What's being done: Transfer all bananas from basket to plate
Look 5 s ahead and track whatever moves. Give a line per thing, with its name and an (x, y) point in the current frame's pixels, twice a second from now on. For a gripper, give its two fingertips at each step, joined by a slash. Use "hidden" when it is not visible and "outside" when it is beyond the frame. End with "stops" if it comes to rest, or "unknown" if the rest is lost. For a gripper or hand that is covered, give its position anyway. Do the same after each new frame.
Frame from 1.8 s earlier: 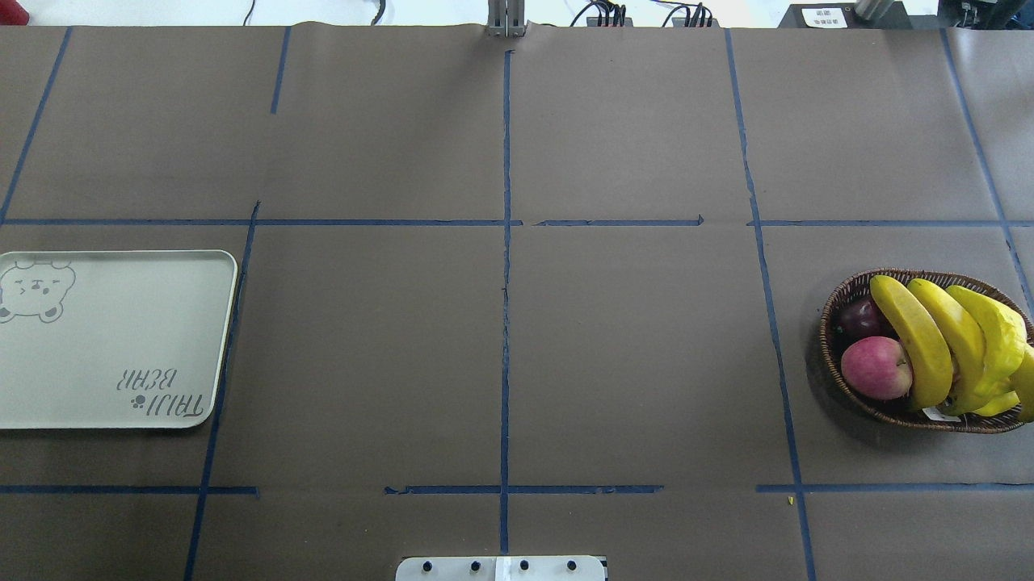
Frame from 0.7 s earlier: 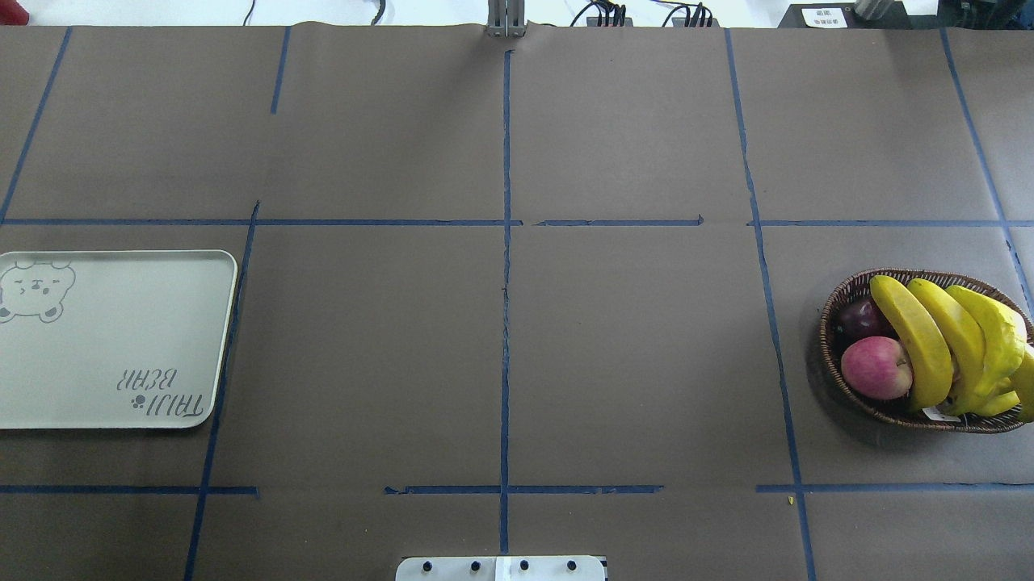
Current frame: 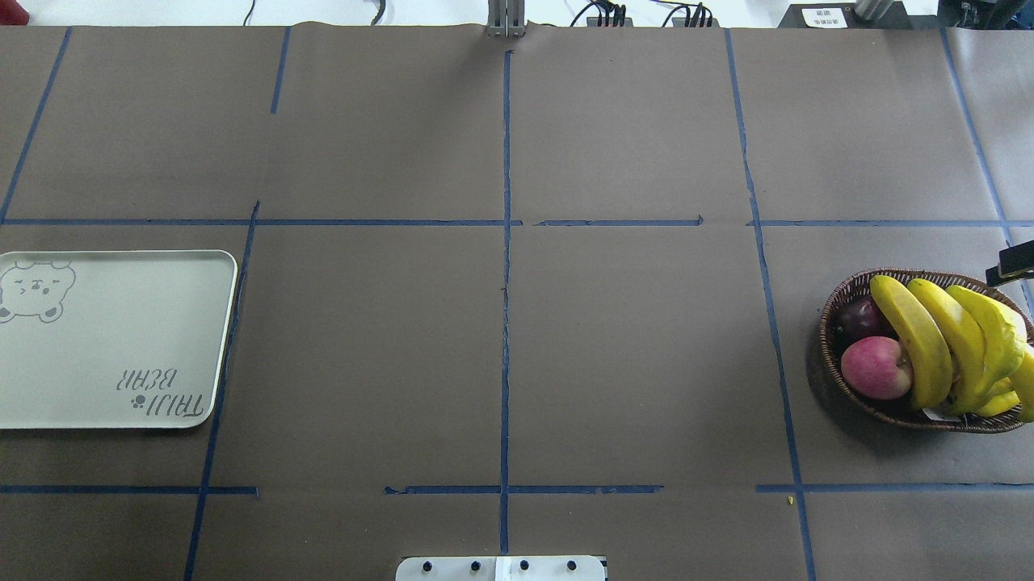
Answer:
yellow banana: (994, 336) (994, 336) (994, 336) (997, 339) (996, 337) (985, 303) (894, 252) (740, 260) (596, 269) (494, 275) (435, 280)
robot's left gripper: outside outside outside outside outside outside outside outside (94, 208)/(152, 193) (225, 225)/(282, 196) (310, 234)/(366, 190)
robot's right gripper: (1006, 277)/outside (982, 300)/outside (993, 321)/outside (998, 331)/outside (1002, 331)/(1030, 334) (984, 302)/(1011, 304) (884, 246)/(909, 247) (711, 246)/(735, 251) (576, 262)/(600, 268) (477, 268)/(503, 275) (420, 275)/(445, 283)

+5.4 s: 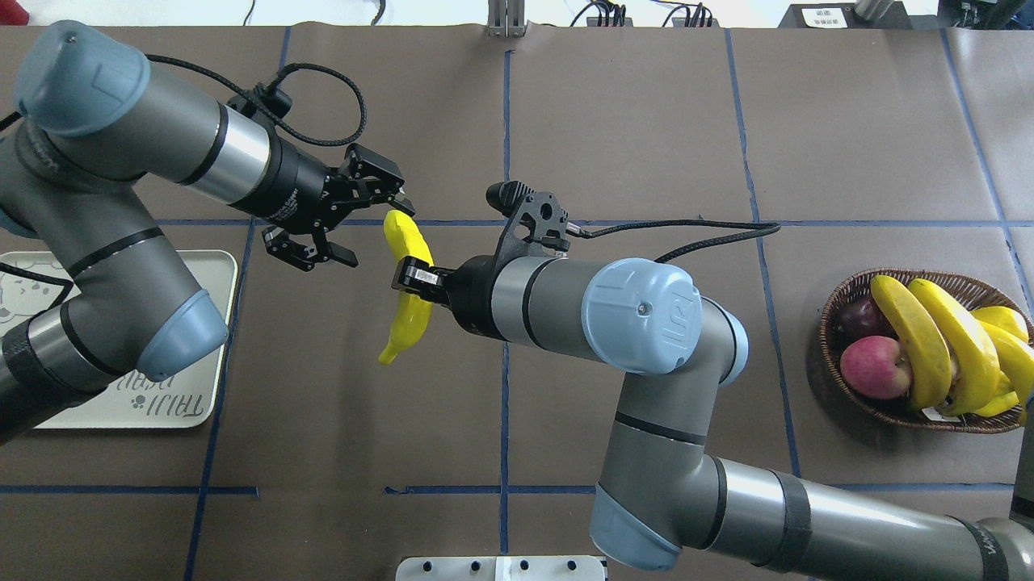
yellow banana: (410, 286) (406, 296) (398, 297) (388, 297) (374, 297) (261, 297) (126, 312) (84, 313) (42, 315) (11, 316) (11, 316)
robot's left gripper: (357, 260)/(410, 214) (376, 280)/(426, 237) (400, 270)/(419, 253) (399, 270)/(418, 254) (372, 262)/(390, 245) (259, 264)/(275, 247) (122, 284)/(141, 271) (27, 291)/(48, 281) outside/(16, 281) outside/(36, 261) (15, 254)/(67, 229)
robot's right gripper: (401, 280)/(426, 289) (396, 287)/(421, 296) (394, 291)/(419, 300) (381, 286)/(433, 305) (398, 284)/(463, 308) (505, 274)/(568, 294) (615, 261)/(680, 268) (663, 273)/(728, 272) (663, 274)/(727, 272) (674, 277)/(738, 275) (788, 301)/(853, 289)

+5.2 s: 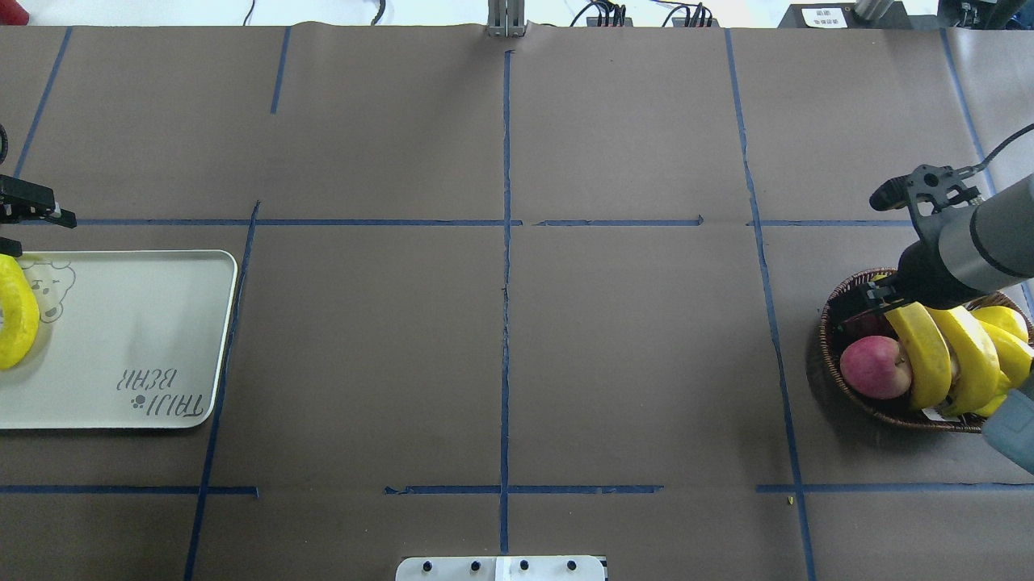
yellow banana: (916, 339) (916, 339) (916, 339) (916, 339) (916, 338) (914, 335) (912, 332) (886, 324) (781, 301) (676, 278) (568, 277)
robot's left gripper: (20, 250)/(71, 224) (21, 249)/(72, 223) (21, 249)/(72, 223) (20, 250)/(71, 224) (18, 253)/(69, 226) (18, 253)/(69, 226) (17, 253)/(69, 227) (20, 251)/(71, 225) (52, 243)/(99, 222) (153, 225)/(197, 200) (284, 223)/(327, 185)
robot's right gripper: (844, 317)/(908, 300) (915, 345)/(979, 327) (926, 355)/(987, 342) (915, 368)/(970, 355) (915, 374)/(967, 362) (915, 372)/(958, 362) (915, 369)/(945, 362) (908, 358)/(936, 352) (838, 319)/(863, 313) (677, 299)/(702, 295) (544, 302)/(571, 301)

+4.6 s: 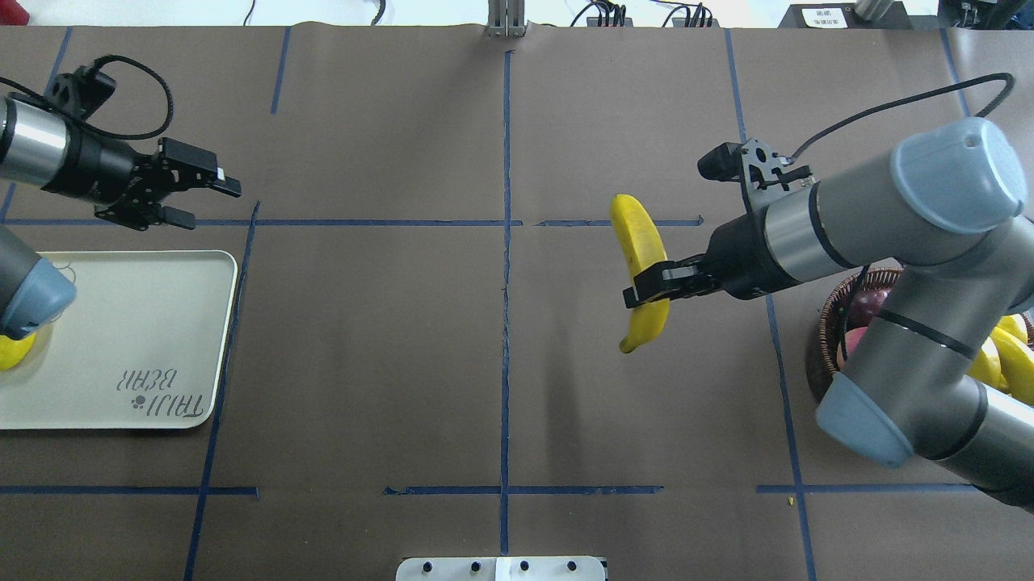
yellow banana: (645, 271) (536, 280) (454, 284) (439, 284) (439, 284) (438, 283) (411, 285) (310, 288) (194, 297) (107, 307) (80, 308)
robot's left gripper: (197, 223)/(240, 193) (317, 225)/(361, 185) (413, 248)/(458, 205) (430, 262)/(476, 217) (441, 256)/(467, 231) (443, 249)/(460, 232) (419, 248)/(435, 231) (311, 250)/(324, 234) (187, 263)/(200, 248) (80, 275)/(95, 260) (39, 269)/(58, 252)
robot's right gripper: (631, 298)/(656, 295) (514, 307)/(542, 306) (434, 313)/(464, 312) (418, 313)/(448, 313) (417, 313)/(447, 312) (409, 311)/(457, 314) (424, 315)/(491, 321) (501, 316)/(564, 323) (572, 317)/(641, 319) (589, 321)/(659, 321) (587, 321)/(657, 321)

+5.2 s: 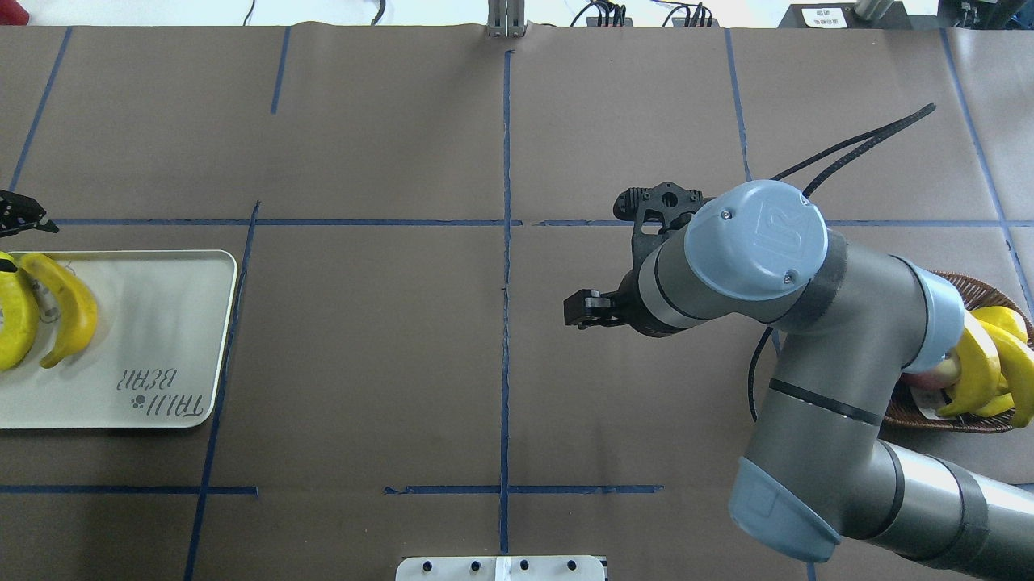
robot's left gripper: (12, 265)/(50, 230) (20, 240)/(61, 196) (108, 237)/(150, 198) (137, 259)/(181, 223) stops
robot's right gripper: (588, 321)/(658, 320) (630, 325)/(700, 319) (762, 331)/(831, 311) (869, 353)/(934, 327) (928, 368)/(988, 345) (948, 367)/(1007, 348) (957, 372)/(1015, 354) (960, 374)/(1016, 358) (961, 370)/(997, 360) stops

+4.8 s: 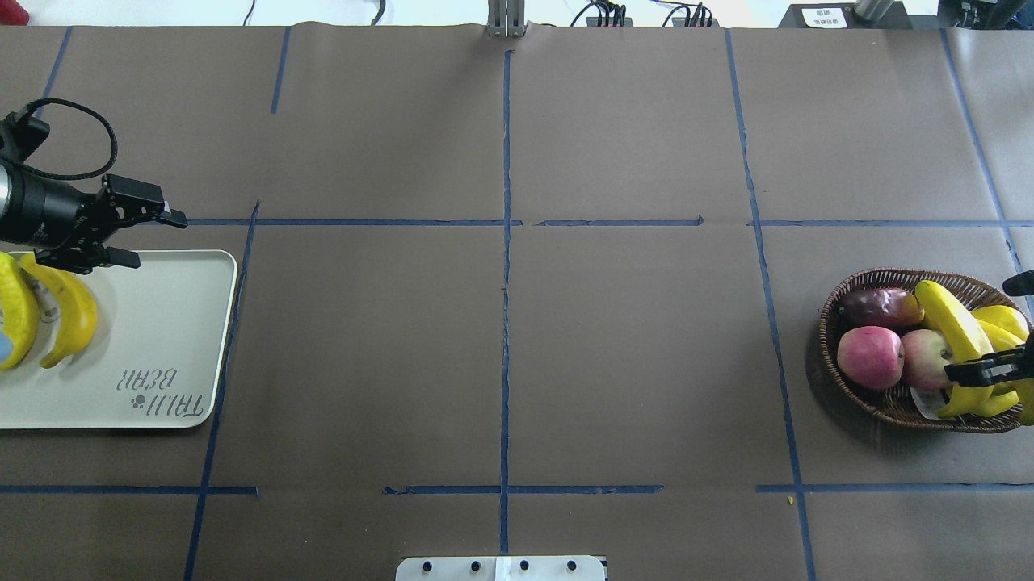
yellow banana: (963, 345) (960, 337) (959, 315) (851, 268) (699, 249) (557, 252) (475, 268) (439, 297) (423, 308) stops
robot's left gripper: (140, 260)/(184, 224) (140, 260)/(185, 224) (147, 254)/(191, 219) (193, 235)/(236, 201) (270, 250)/(312, 212) (349, 264)/(392, 216) (381, 257)/(418, 209) (391, 264)/(428, 217) (395, 273)/(432, 227) (403, 282)/(442, 236) (412, 293)/(451, 247)
robot's right gripper: (964, 372)/(1000, 362) (966, 368)/(990, 361) (960, 342)/(981, 337) (861, 288)/(877, 282) (681, 265)/(699, 263) (539, 269)/(561, 271) (460, 290)/(485, 292) (425, 323)/(451, 324) (411, 333)/(437, 333) stops

